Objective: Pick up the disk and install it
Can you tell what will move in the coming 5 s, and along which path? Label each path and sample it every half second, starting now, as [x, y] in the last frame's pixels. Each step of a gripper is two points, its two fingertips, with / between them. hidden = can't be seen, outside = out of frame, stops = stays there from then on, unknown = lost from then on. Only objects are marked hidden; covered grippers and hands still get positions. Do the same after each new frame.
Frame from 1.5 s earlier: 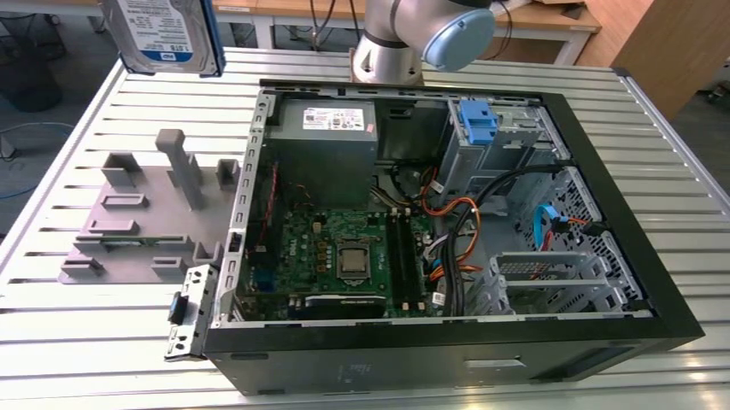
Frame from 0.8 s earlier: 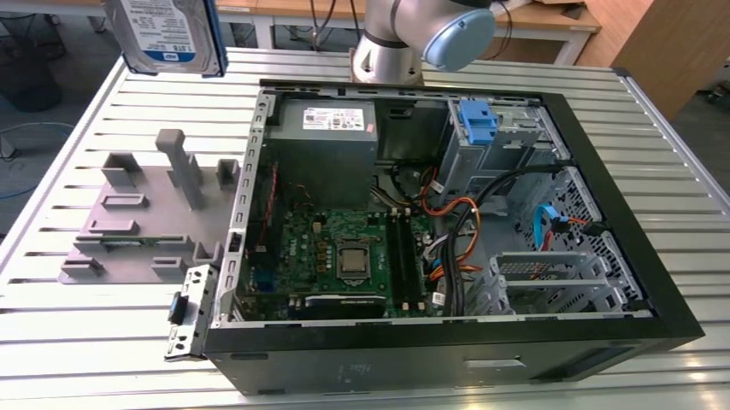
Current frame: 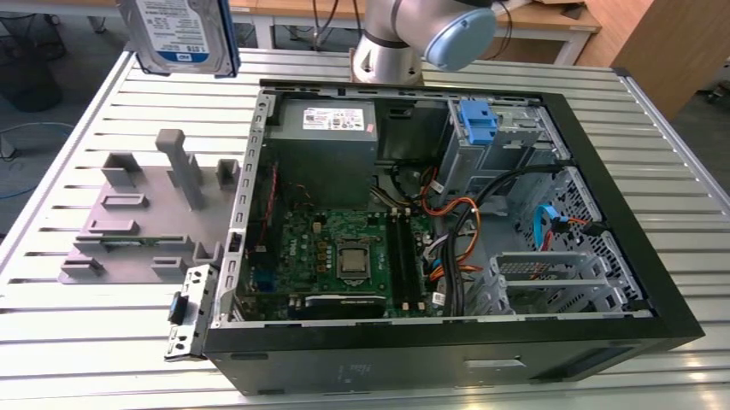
hard disk in blue caddy: [173, 5] [183, 5] [192, 5] [202, 5] [211, 5] [221, 5] [230, 5] [236, 5] [238, 5] stops

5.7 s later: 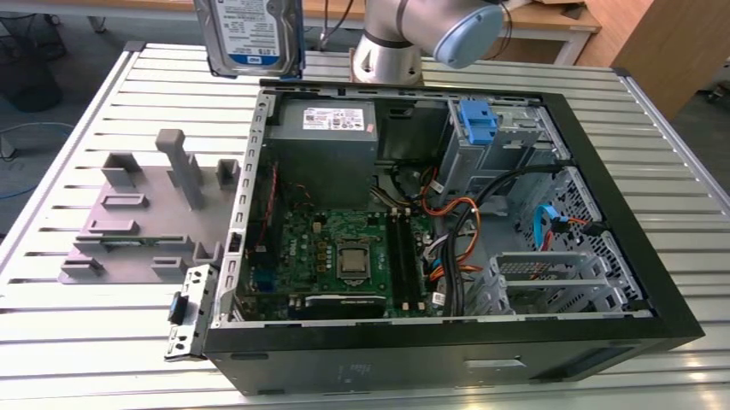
hard disk in blue caddy: [246, 5] [253, 5] [260, 5] [262, 5] [264, 5] [265, 5] [270, 5] [276, 5] [284, 5] [292, 5] [300, 5]

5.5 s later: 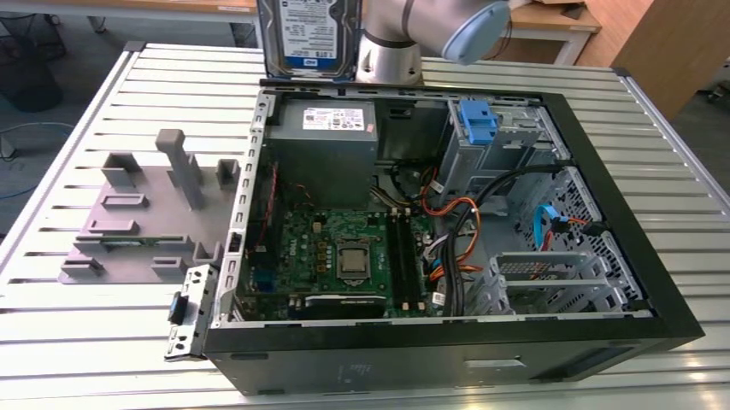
hard disk in blue caddy: [308, 6] [316, 6] [324, 6] [333, 6] [338, 6] [339, 6] [340, 6] [341, 6] [344, 6] stops

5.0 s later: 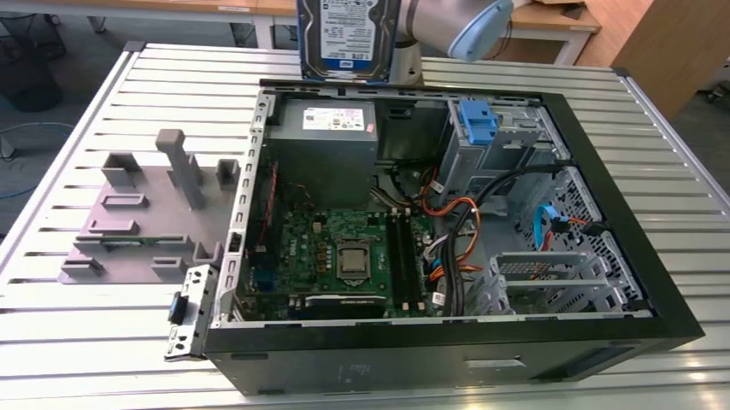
hard disk in blue caddy: [348, 6] [349, 6] [350, 6] [354, 6] [359, 6] [367, 7] [372, 7] [378, 7] [382, 7] stops

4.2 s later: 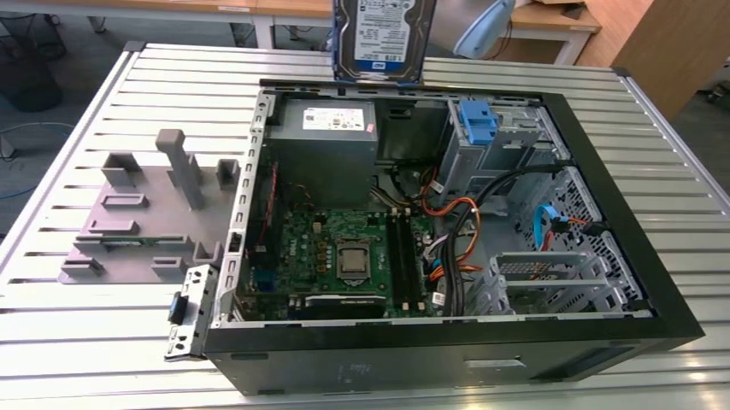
hard disk in blue caddy: [384, 7] [386, 8] [387, 11] [388, 15] [390, 19] [390, 20] [391, 21] [393, 21] [395, 23] [397, 26] [398, 31]

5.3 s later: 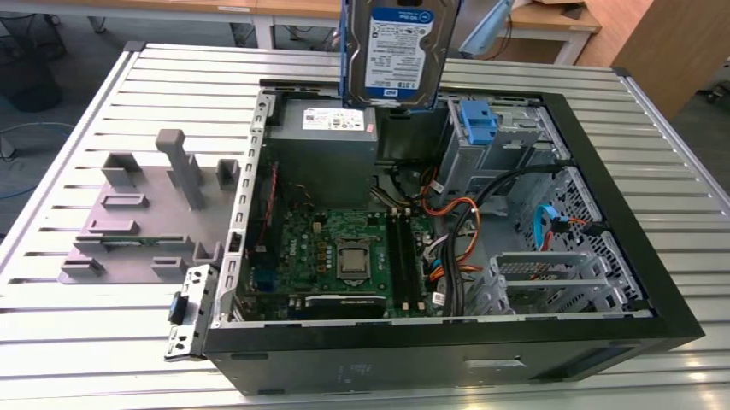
hard disk in blue caddy: [399, 34] [401, 41] [403, 48] [405, 55] [407, 61] [408, 68] [410, 74] [411, 80] [412, 87] [413, 93] [415, 99]
robot gripper: [409, 5]/[408, 0] [411, 10]/[409, 0] [414, 17]/[411, 5] [416, 24]/[413, 10] [417, 31]/[415, 16] [419, 37]/[417, 22] [421, 43]/[419, 28] [422, 49]/[420, 34] [424, 55]/[421, 40] [425, 61]/[423, 46] [427, 67]/[425, 51]

